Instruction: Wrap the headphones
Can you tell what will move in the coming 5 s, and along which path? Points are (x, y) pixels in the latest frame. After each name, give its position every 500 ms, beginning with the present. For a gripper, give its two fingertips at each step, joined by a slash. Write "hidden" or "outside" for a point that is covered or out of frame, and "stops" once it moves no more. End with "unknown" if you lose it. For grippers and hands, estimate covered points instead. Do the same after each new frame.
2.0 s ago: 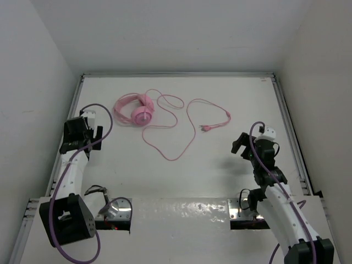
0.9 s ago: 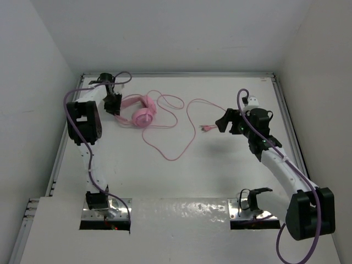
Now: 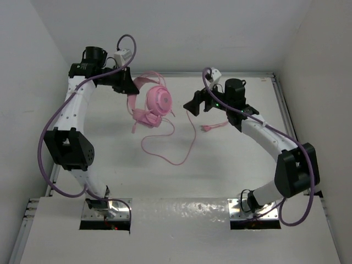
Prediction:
pink headphones with cable: (150, 102) (150, 58) (149, 50) (149, 46) (140, 51) (139, 83) (145, 99) (153, 95) (159, 71) (154, 47) (139, 41)
robot's left gripper: (138, 91)/(138, 91) (129, 54)/(129, 54) (127, 47)/(128, 47) (126, 46)/(127, 46) (122, 58)/(122, 58) (120, 81)/(120, 81) (128, 87)/(129, 88) (138, 78)/(139, 78) (139, 60)/(139, 60) (134, 38)/(135, 38) (111, 43)/(112, 42)
robot's right gripper: (184, 105)/(196, 96) (169, 120)/(180, 116) (168, 114)/(180, 110) (169, 113)/(169, 113) (134, 145)/(134, 145) (131, 122)/(131, 122) (184, 83)/(184, 83) (199, 75)/(199, 75) (169, 92)/(181, 90) (163, 112)/(167, 112) (139, 133)/(139, 133)

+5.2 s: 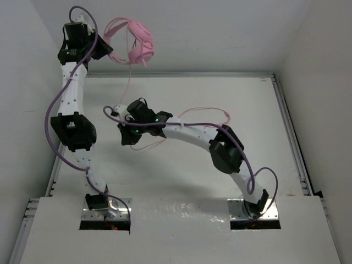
pink headphones with cable: (131, 42) (142, 81) (156, 95) (162, 81) (164, 61) (142, 51) (134, 77) (142, 102) (152, 90) (156, 62) (156, 55)
robot's left gripper: (111, 49)/(111, 49) (124, 83)/(124, 83) (141, 78)/(141, 78) (147, 59)/(147, 60) (142, 44)/(142, 44) (117, 41)/(117, 41) (112, 74)/(113, 74) (128, 89)/(129, 89) (141, 77)/(141, 78) (135, 42)/(136, 42) (136, 38)/(136, 38)
robot's right gripper: (124, 141)/(124, 141) (145, 95)/(145, 95) (205, 65)/(205, 65) (180, 89)/(189, 88) (173, 101)/(180, 101) (150, 125)/(150, 125) (137, 142)/(137, 142) (188, 89)/(188, 89) (202, 80)/(202, 80) (183, 91)/(190, 93) (176, 107)/(184, 106)

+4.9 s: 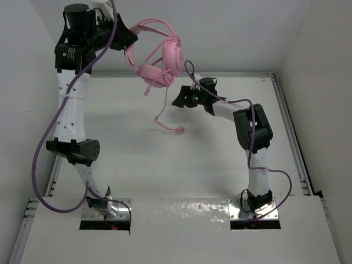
pink headphones with cable: (156, 56) (157, 54) (157, 52) (157, 52) (157, 52) (157, 52) (156, 52) (151, 51) (146, 52) (155, 89) (164, 97)
robot's left gripper: (135, 37)/(135, 37) (135, 36)/(136, 36) (135, 35)/(136, 35) (135, 34)/(136, 34) (135, 34)/(136, 34) (135, 34)/(136, 34) (135, 34)/(136, 34) (125, 36)/(125, 36) (125, 46)/(125, 46) (136, 83)/(136, 83) (146, 77)/(147, 77)
robot's right gripper: (174, 103)/(182, 102) (183, 120)/(191, 115) (173, 122)/(181, 114) (180, 115)/(190, 109) (182, 129)/(188, 124) (181, 118)/(187, 112) (182, 128)/(190, 125) (177, 135)/(177, 135) (124, 137)/(124, 137) (166, 71)/(166, 71) (217, 60)/(217, 60)

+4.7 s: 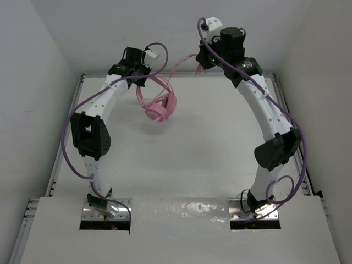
pink headphones with cable: (157, 100) (170, 93) (175, 92) (172, 86) (167, 80) (169, 81) (172, 87) (191, 94) (211, 93) (218, 92) (226, 99)
robot's left gripper: (142, 80)/(142, 80) (156, 70)/(157, 70) (164, 71)/(164, 71) (153, 72)/(154, 72) (149, 67)/(149, 67) (150, 68)/(151, 68) (151, 69)/(155, 69) (146, 66)/(161, 68) (143, 71)/(159, 72) stops
robot's right gripper: (199, 56)/(199, 56) (213, 76)/(213, 76) (183, 93)/(186, 93) (198, 102)/(213, 99) (191, 71)/(208, 68) (175, 77)/(193, 74) (185, 82)/(190, 81) (206, 94)/(211, 94) (227, 90)/(232, 91) (237, 92)/(242, 94) (239, 98)/(244, 99)

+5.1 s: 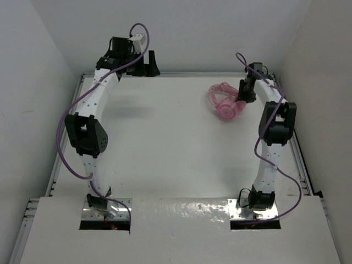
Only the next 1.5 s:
pink headphones with cable: (227, 102) (237, 106) stops
robot's left gripper: (142, 72)/(158, 73) (143, 73)/(158, 74) (143, 73)/(159, 74) (128, 79)/(145, 82)
robot's right gripper: (241, 101)/(245, 102) (248, 103)/(258, 104) (248, 93)/(261, 95) (250, 97)/(268, 102)

